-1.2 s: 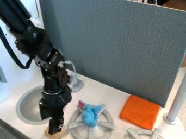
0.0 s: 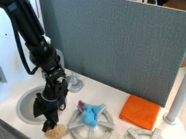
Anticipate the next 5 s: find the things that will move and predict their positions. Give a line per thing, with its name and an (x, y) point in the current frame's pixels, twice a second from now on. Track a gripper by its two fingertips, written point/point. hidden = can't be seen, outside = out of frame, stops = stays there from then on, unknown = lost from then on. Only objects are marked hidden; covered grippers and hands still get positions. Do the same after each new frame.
tan toy potato: (55, 132) (55, 132) (55, 132) (56, 131) (56, 128) (57, 124) (79, 115) (102, 118) hidden hidden hidden
black robot gripper: (46, 131)/(36, 117) (41, 138)/(33, 123) (44, 138)/(36, 125) (51, 138)/(43, 126) (55, 136)/(48, 125) (59, 132)/(52, 123) (83, 123)/(73, 114) (106, 127)/(96, 116) outside outside outside

